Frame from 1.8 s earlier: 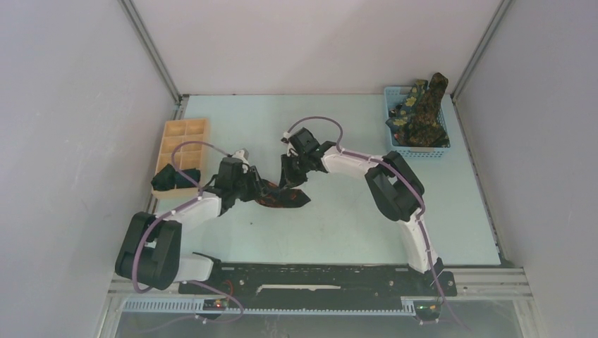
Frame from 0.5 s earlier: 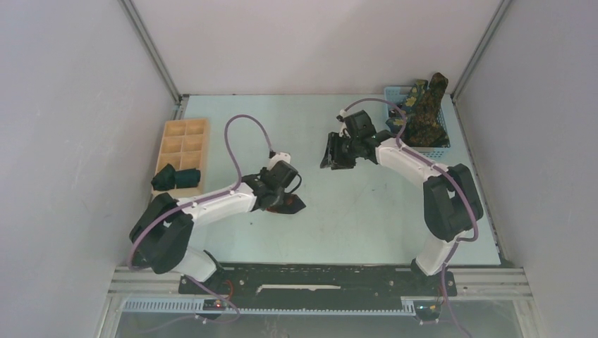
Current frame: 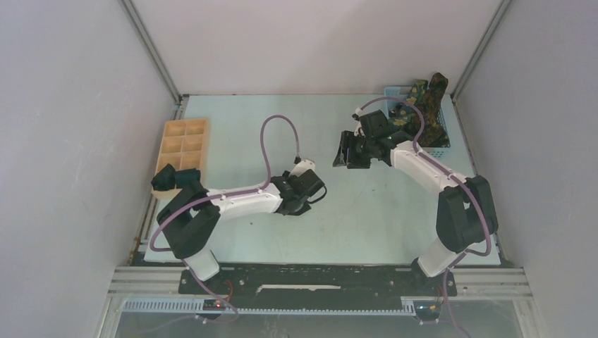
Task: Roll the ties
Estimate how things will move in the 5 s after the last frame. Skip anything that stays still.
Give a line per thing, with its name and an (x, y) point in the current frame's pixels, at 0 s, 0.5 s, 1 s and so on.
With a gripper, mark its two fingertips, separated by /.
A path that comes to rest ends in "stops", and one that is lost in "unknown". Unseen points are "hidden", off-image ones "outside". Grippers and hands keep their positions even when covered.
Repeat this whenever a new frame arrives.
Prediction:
dark tie with red pattern: (292, 204) (293, 204) (293, 204) (293, 204) (294, 204) (295, 204) (296, 204) (293, 199) (276, 181) (243, 160) (218, 150)
robot's left gripper: (281, 194)/(289, 197) (287, 197)/(297, 201) (291, 200)/(309, 206) (269, 191)/(293, 193) (271, 200)/(292, 200) (280, 204)/(298, 204) (290, 204)/(301, 204) (292, 202)/(299, 201) (275, 184)/(280, 181) (225, 149)/(230, 144) (197, 137)/(202, 131)
robot's right gripper: (334, 164)/(347, 166) (335, 165)/(348, 167) (334, 173)/(347, 175) (318, 185)/(332, 187) (307, 192)/(321, 193) (307, 194)/(321, 195) (307, 196)/(320, 197) stops

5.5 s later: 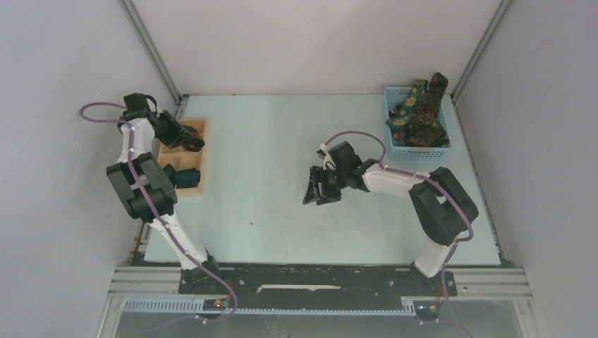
robot's left gripper: (187, 141)/(191, 135) (184, 138)/(189, 133) (185, 144)/(191, 139) (180, 150)/(194, 138) (176, 146)/(190, 135) (180, 143)/(187, 138) (184, 146)/(190, 141) (182, 148)/(194, 139) (173, 131)/(194, 116) (196, 164)/(220, 151) (204, 190)/(228, 179)
robot's right gripper: (304, 202)/(316, 203) (303, 204)/(315, 205) (303, 204)/(314, 206) (303, 204)/(314, 206) (303, 205)/(314, 206) (303, 205)/(314, 206) (303, 205)/(314, 206) (303, 204)/(314, 205) (305, 190)/(317, 189) (321, 163)/(338, 157) (339, 166)/(364, 161)

